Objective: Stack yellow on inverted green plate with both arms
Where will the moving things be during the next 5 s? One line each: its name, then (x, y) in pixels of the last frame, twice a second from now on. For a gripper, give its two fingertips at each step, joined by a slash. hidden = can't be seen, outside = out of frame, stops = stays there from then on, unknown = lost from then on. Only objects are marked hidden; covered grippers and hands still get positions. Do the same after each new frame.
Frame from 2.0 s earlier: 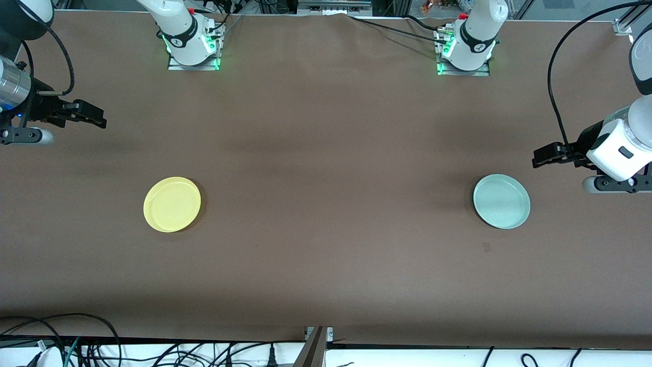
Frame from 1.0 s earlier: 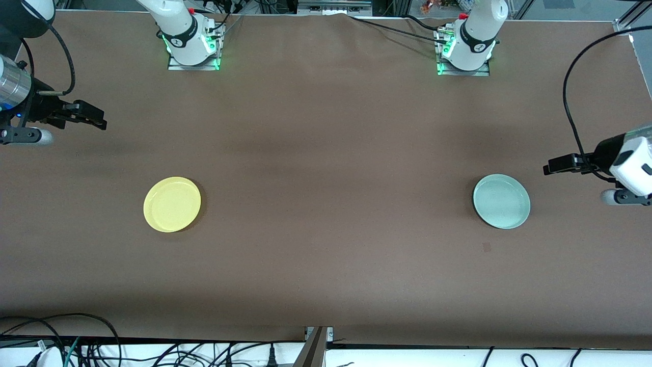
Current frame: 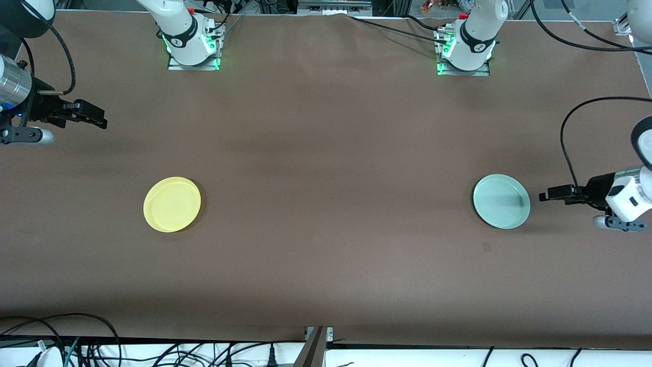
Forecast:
pale green plate: (501, 201) (501, 201) (501, 201) (501, 201) (500, 200) (498, 196) (497, 211) (450, 224) (416, 229) (388, 230) (361, 230)
robot's left gripper: (542, 197)/(566, 201) (530, 199)/(550, 204) (520, 197)/(539, 203) (515, 195)/(533, 199) (518, 196)/(524, 198) (523, 199)/(523, 199) (529, 219)/(530, 220) (489, 238)/(490, 239) (434, 240)/(435, 241) (398, 241)/(398, 242) (375, 234)/(376, 234)

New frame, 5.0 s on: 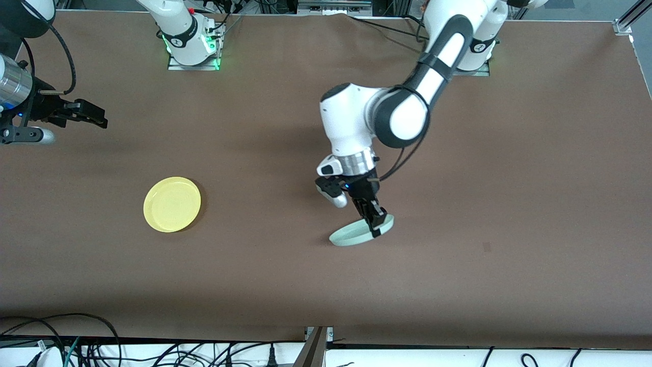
pale green plate: (362, 230) (352, 219) (343, 209) (336, 203) (329, 197) (320, 187) (309, 176) (303, 176) (301, 181) (305, 189) (309, 194)
robot's left gripper: (377, 235)/(377, 235) (356, 212)/(356, 212) (355, 207)/(355, 207) (351, 202)/(351, 202) (334, 187)/(336, 187) (316, 171)/(329, 171) (304, 160)/(323, 160) (292, 159)/(316, 159) (281, 162)/(307, 162) (285, 177)/(312, 176) (290, 179)/(318, 179)

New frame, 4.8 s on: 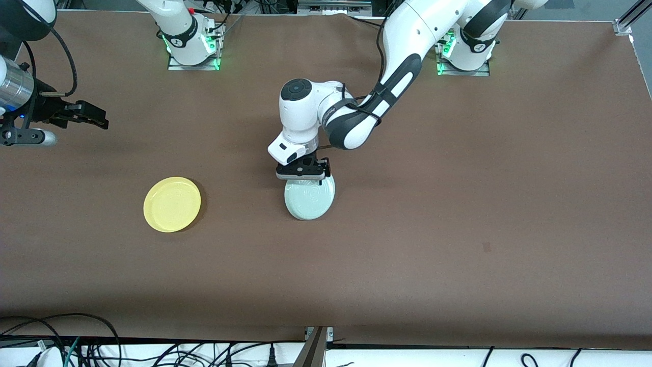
robot's left gripper: (291, 181)/(319, 182) (287, 178)/(315, 178) (295, 181)/(322, 184) (291, 187)/(319, 189) (308, 189)/(338, 192) (298, 175)/(327, 177) (288, 168)/(317, 169) (348, 200)/(380, 195) (441, 197)/(477, 192) (540, 186)/(578, 185) (558, 163)/(597, 162)
robot's right gripper: (68, 124)/(105, 125) (67, 125)/(105, 126) (67, 125)/(105, 126) (67, 125)/(105, 126) (67, 125)/(105, 126) (67, 125)/(105, 126) (66, 125)/(103, 126) (66, 125)/(103, 126) (70, 134)/(106, 136) (103, 182)/(132, 185) (122, 207)/(147, 211)

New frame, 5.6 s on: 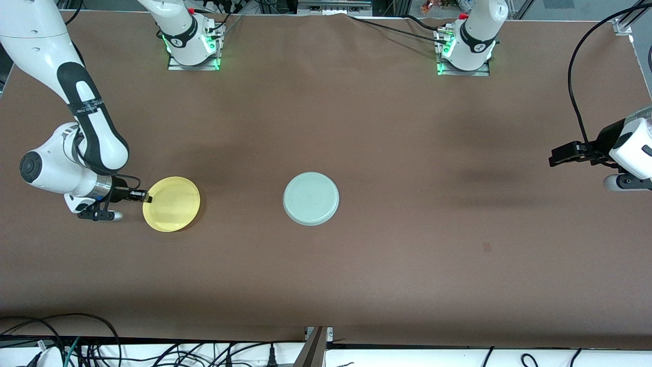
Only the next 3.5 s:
yellow plate: (172, 204) (189, 205) (227, 207) (297, 203) (306, 201) (311, 197) stops
robot's right gripper: (146, 199)/(150, 200) (157, 199)/(157, 199) (198, 197)/(199, 197) (272, 190)/(273, 190) (282, 188)/(282, 188) (279, 184)/(289, 187) (225, 182)/(250, 193) (136, 161)/(167, 163)

